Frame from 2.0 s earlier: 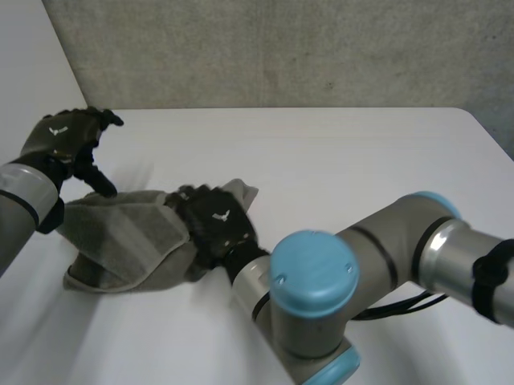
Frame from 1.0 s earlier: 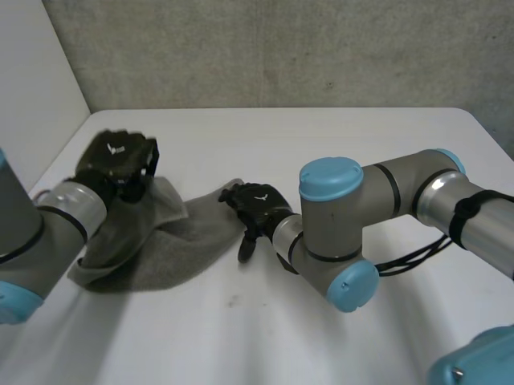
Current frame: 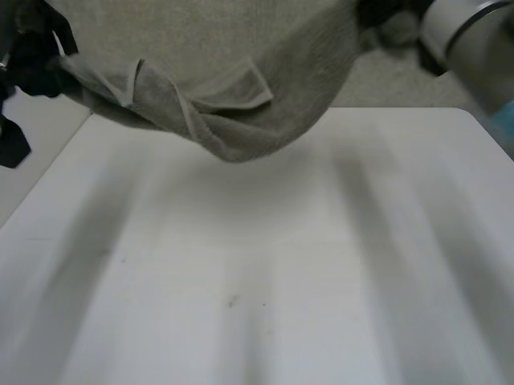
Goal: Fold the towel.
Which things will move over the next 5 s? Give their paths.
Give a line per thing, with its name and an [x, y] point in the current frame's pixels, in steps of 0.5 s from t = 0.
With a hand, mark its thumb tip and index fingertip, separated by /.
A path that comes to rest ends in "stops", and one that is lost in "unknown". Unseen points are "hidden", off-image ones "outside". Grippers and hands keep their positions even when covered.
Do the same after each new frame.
gray towel: [239, 99] [253, 162] [267, 225] [275, 263] [275, 264] [256, 257] [225, 242] [208, 159] [256, 116] [290, 179] [290, 186]
left robot hand: [61, 85]/[73, 61] [127, 148]/[146, 103] [193, 211]/[220, 145] [245, 255]/[272, 189] [274, 273]/[293, 233] [233, 218]/[248, 190] [167, 144]/[181, 121] [95, 58]/[109, 41] [99, 69]/[110, 62] [141, 169]/[152, 154] [131, 165]/[142, 149]
right robot hand: [369, 28]/[359, 16] [386, 112]/[365, 76] [402, 196]/[371, 136] [412, 248]/[375, 174] [413, 253]/[378, 180] [398, 235]/[366, 168] [360, 227]/[333, 166] [321, 159]/[309, 118] [362, 96]/[348, 84] [355, 233]/[334, 211] [383, 241]/[362, 212]

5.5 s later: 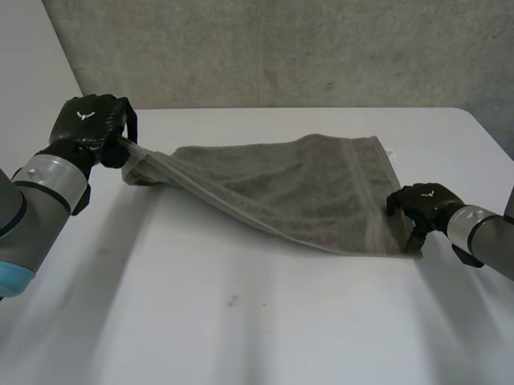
gray towel: [289, 192] [289, 192] [287, 190] [283, 184] [298, 212] [314, 230] [314, 219] [315, 214] [315, 212] [315, 212] [321, 212]
left robot hand: [120, 160]/[133, 144] [121, 162]/[134, 147] [123, 165]/[134, 149] [124, 168]/[135, 152] [127, 221]/[141, 205] [136, 241]/[153, 225] [162, 201]/[175, 187] [179, 179]/[196, 147] [187, 179]/[210, 122] [180, 206]/[206, 147] [175, 212]/[200, 151]
right robot hand: [410, 249]/[390, 213] [409, 253]/[391, 216] [410, 241]/[395, 210] [417, 206]/[403, 189] [468, 227]/[452, 209] [495, 241]/[481, 224] [468, 213]/[453, 196] [457, 194]/[441, 163] [456, 193]/[436, 142] [453, 226]/[422, 172] [466, 230]/[436, 182]

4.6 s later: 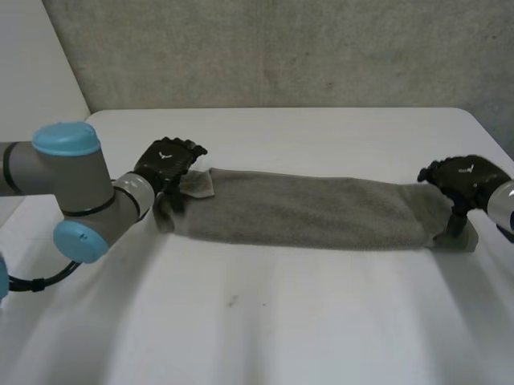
gray towel: [315, 212] [323, 212] [331, 212] [332, 210] [305, 204] [288, 220] [288, 220] [289, 220] [276, 226] [262, 232] [258, 234]
left robot hand: [179, 211]/[206, 152] [174, 212]/[199, 151] [170, 213]/[192, 150] [164, 215]/[185, 150] [160, 220]/[182, 152] [183, 217]/[206, 147] [238, 240]/[264, 170] [224, 246]/[240, 181] [204, 226]/[218, 156] [183, 205]/[196, 130] [229, 209]/[240, 133]
right robot hand: [453, 233]/[419, 178] [469, 229]/[440, 183] [485, 225]/[460, 187] [457, 213]/[435, 184] [297, 184]/[268, 155] [322, 215]/[282, 158] [357, 258]/[332, 213] [382, 250]/[361, 222] [320, 243]/[291, 206] [257, 236]/[221, 190] [317, 205]/[295, 134]

